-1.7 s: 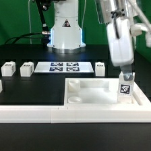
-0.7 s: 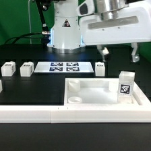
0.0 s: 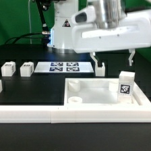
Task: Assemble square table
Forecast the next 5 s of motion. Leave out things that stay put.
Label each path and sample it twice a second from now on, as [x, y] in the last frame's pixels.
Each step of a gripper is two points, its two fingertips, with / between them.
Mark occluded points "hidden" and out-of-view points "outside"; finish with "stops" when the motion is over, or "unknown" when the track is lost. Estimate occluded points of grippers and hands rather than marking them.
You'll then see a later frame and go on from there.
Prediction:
white tagged table leg: [100, 69] [100, 69] [100, 69] [100, 69] [100, 69] [99, 69] [98, 69] [95, 62] [84, 40] [82, 34] [82, 33]
gripper: [102, 67]/[127, 65] [102, 69]/[124, 68] [95, 61]/[116, 62] [93, 60]/[112, 63] [93, 66]/[111, 69] [93, 67]/[109, 70] [97, 68]/[105, 69] [94, 59]/[103, 61] [83, 44]/[92, 45] [72, 30]/[83, 30] [76, 32]/[88, 31]

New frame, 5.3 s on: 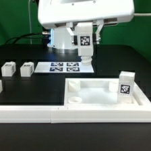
white tagged table leg: [85, 43] [90, 45] [68, 70] [70, 75] [74, 78] [76, 80] [76, 83] [76, 85] stops
gripper: [77, 44]/[90, 43] [87, 42]/[100, 41] [63, 68]/[76, 69] [65, 75]/[78, 75] [70, 77]/[83, 77] [69, 80]/[82, 80] [69, 86]/[82, 86] [66, 87]/[85, 87] [61, 87]/[90, 87] [59, 81]/[88, 80] [65, 81]/[94, 79]

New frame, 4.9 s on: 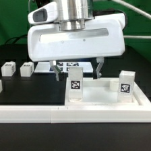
white tagged table leg: [76, 85] [76, 85] [76, 85] [75, 85] [74, 85] [73, 84] [73, 84] [73, 84] [72, 84] [71, 84] [70, 83]
white tagged table leg: [126, 87] [126, 87] [126, 87] [126, 87] [126, 87] [126, 87] [126, 87] [126, 87] [123, 87] [123, 87] [122, 87]
gripper: [63, 80]/[92, 79] [66, 81]/[95, 80] [65, 80]/[94, 80] [67, 79]/[96, 80] [46, 83]/[76, 83] [54, 84]/[72, 84] [63, 84]/[63, 84] [63, 77]/[63, 77] [58, 81]/[81, 81] [55, 81]/[82, 81] [60, 82]/[78, 81]

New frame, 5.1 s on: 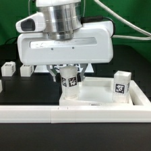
white tagged table leg: [70, 83] [71, 84] [78, 86] [79, 86] [79, 86] [79, 86] [79, 86] [79, 86] [80, 86] stops
white square tabletop: [98, 92] [98, 92] [92, 90] [93, 91] [94, 91] [94, 91] [94, 91] [94, 91] [94, 91] [94, 90] [96, 90]
white tagged table leg: [122, 87] [122, 86] [123, 80] [124, 81] stops
gripper: [60, 82]/[77, 81] [61, 82]/[78, 82] [72, 83]/[84, 87] [75, 82]/[81, 88] [74, 80]/[85, 89] [69, 81]/[92, 85] [65, 80]/[95, 77] [62, 81]/[90, 75] [74, 85]/[97, 77] [77, 82]/[90, 80] [71, 84]/[84, 85]

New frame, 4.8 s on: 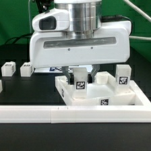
white tagged table leg: [80, 84] [80, 86] [80, 88] stops
white square tabletop: [94, 89] [98, 91] [102, 93] [104, 93] stops
white tagged table leg: [123, 79] [126, 83] [129, 86] [130, 88] stops
gripper: [73, 84]/[87, 83] [68, 84]/[80, 86] [70, 84]/[77, 87] [74, 82]/[72, 88] [80, 83]/[90, 91] [72, 85]/[97, 88] [68, 86]/[95, 87] [76, 86]/[86, 88] [79, 86]/[82, 90] [85, 86]/[79, 92] [83, 82]/[87, 92]

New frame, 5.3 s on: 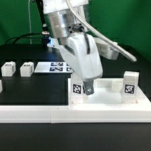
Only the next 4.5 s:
white square tabletop: [103, 93] [103, 93] [104, 93] [104, 92] [103, 91] [102, 90] [102, 93] stops
gripper: [80, 83]/[89, 92] [72, 84]/[97, 88] [77, 85]/[86, 87] [78, 84]/[84, 89] [82, 84]/[81, 90] [83, 83]/[77, 89] [86, 80]/[75, 93] [89, 73]/[80, 85] [88, 70]/[82, 82] [81, 56]/[90, 63]

